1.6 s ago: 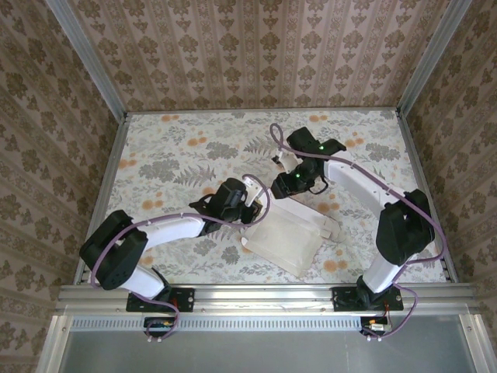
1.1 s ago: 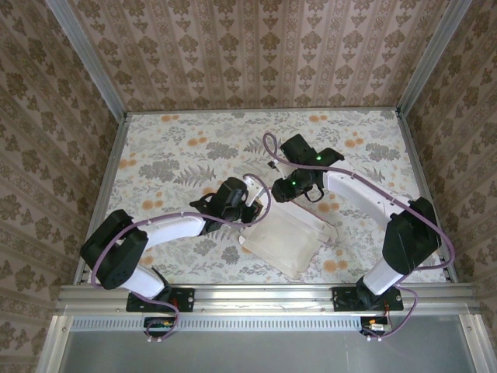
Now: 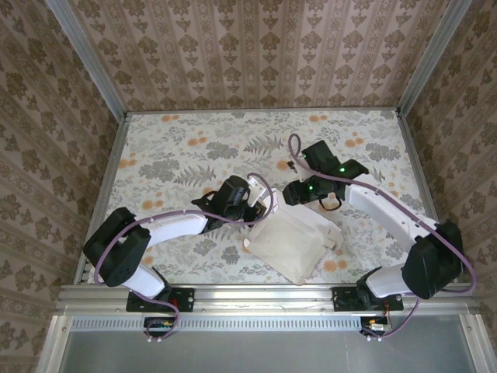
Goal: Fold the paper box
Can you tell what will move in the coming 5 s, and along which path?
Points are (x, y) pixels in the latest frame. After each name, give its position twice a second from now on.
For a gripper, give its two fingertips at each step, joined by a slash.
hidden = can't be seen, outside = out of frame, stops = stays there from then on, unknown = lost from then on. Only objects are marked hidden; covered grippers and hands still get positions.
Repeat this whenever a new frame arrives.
robot's right gripper: (286, 198)/(296, 195) (268, 175)/(285, 177) (264, 181)/(282, 183) (268, 185)/(284, 184) (270, 186)/(285, 185) (277, 195)/(288, 194) (285, 194)/(295, 194) (298, 205)/(305, 203) (293, 232)/(296, 231) (290, 232)/(294, 231) (285, 225)/(290, 224)

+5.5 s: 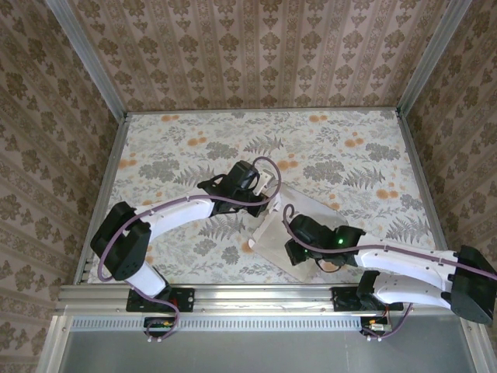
white and pink paper box: (297, 232) (294, 222) (285, 214) (282, 215) (282, 217) stops
robot's left gripper: (266, 202)/(266, 202) (258, 202)/(260, 203) (229, 172)/(240, 176) (234, 158)/(244, 160) (243, 157)/(254, 158) (250, 162)/(260, 165) (253, 163)/(263, 166) (251, 163)/(260, 166) (241, 159)/(251, 161) (244, 162)/(254, 164) (252, 163)/(261, 166)
robot's right gripper: (289, 247)/(289, 247) (287, 251)/(288, 251) (278, 248)/(278, 248) (282, 250)/(282, 250) (307, 210)/(307, 210) (302, 210)/(303, 210) (300, 208)/(300, 208) (299, 207)/(299, 207) stops

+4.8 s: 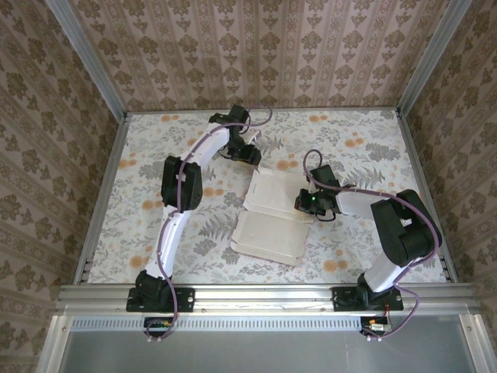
white and pink paper box: (278, 216) (278, 217) (278, 217) (278, 218) (276, 218) (274, 219) (272, 219) (272, 221) (271, 221) (273, 213) (268, 213)
robot's left gripper: (247, 162)/(257, 165) (253, 166)/(263, 169) (253, 166)/(262, 170) (253, 166)/(261, 171) (253, 167)/(261, 172) (247, 162)/(257, 165) (238, 171)/(249, 174) (239, 176)/(246, 177) (245, 180)/(245, 180) (246, 168)/(246, 168) (240, 169)/(240, 169)
robot's right gripper: (297, 206)/(297, 206) (296, 206)/(296, 206) (296, 206)/(296, 206) (296, 206)/(296, 206) (295, 206)/(296, 206) (292, 207)/(292, 207) (291, 208)/(291, 209) (292, 209)/(292, 209) (277, 214)/(278, 214) (272, 255)/(272, 255) (267, 258)/(267, 258)

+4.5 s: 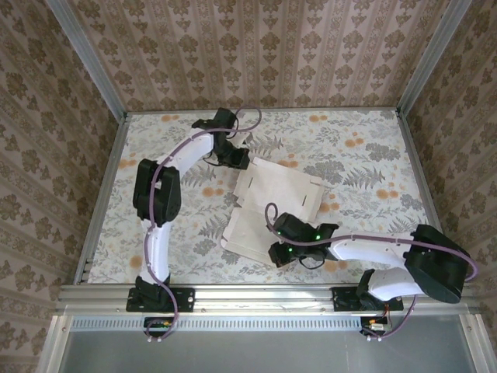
white and pink paper box: (273, 213) (268, 213) (263, 213) (259, 214) (259, 216) (259, 217) (262, 220) (270, 222) (279, 223) stops
robot's left gripper: (246, 168)/(246, 168) (240, 169)/(240, 170) (229, 176)/(230, 176) (227, 191)/(228, 192) (225, 198)/(226, 199) (232, 197)/(233, 197) (233, 197)/(235, 198) (239, 201)/(241, 202) (247, 203)/(249, 204) (247, 189)/(254, 193) (240, 180)/(249, 183)
robot's right gripper: (272, 255)/(272, 255) (267, 258)/(267, 258) (265, 257)/(266, 257) (265, 257)/(266, 257) (265, 257)/(265, 257) (263, 258)/(263, 257) (267, 257)/(267, 257) (262, 230)/(263, 229) (287, 180)/(288, 179) (290, 185)/(292, 185) (276, 243)/(278, 242)

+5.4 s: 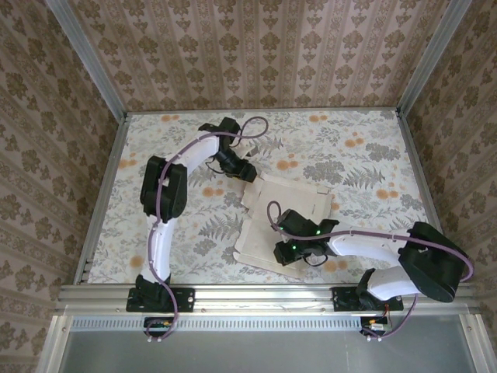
white and pink paper box: (281, 225) (280, 225) (280, 224) (282, 218) (283, 215) (281, 217) (281, 220) (280, 223) (276, 228) (274, 233) (276, 234)
robot's left gripper: (245, 180)/(253, 182) (246, 183)/(252, 184) (250, 183)/(251, 183) (251, 176)/(251, 176) (244, 184)/(244, 184) (242, 188)/(243, 188) (239, 201)/(239, 202) (240, 206)/(240, 206) (241, 208)/(241, 208) (242, 208)/(242, 208) (246, 209)/(246, 209)
robot's right gripper: (277, 257)/(279, 256) (275, 258)/(275, 258) (275, 258)/(275, 258) (274, 251)/(275, 251) (278, 247)/(279, 247) (281, 248)/(281, 248) (281, 248)/(282, 248) (280, 249)/(281, 249) (272, 253)/(272, 253) (262, 253)/(263, 253) (265, 214)/(266, 214)

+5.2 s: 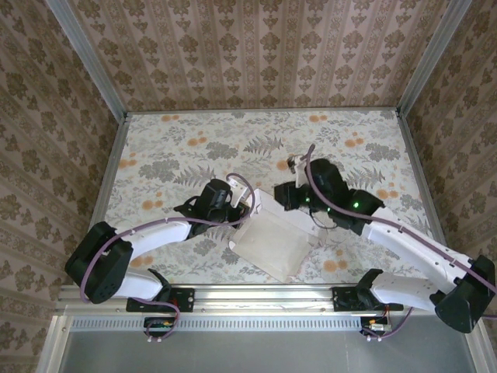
robot's left gripper: (248, 209)/(248, 209) (250, 208)/(250, 208) (252, 208)/(252, 208) (252, 209)/(252, 209) (254, 211)/(254, 211) (256, 211)/(256, 211) (247, 206)/(254, 212) (235, 210)/(243, 216) (246, 202)/(254, 209) (253, 201)/(261, 209) (261, 198)/(266, 203)
robot's right gripper: (274, 190)/(277, 190) (268, 181)/(273, 181) (261, 184)/(267, 183) stops

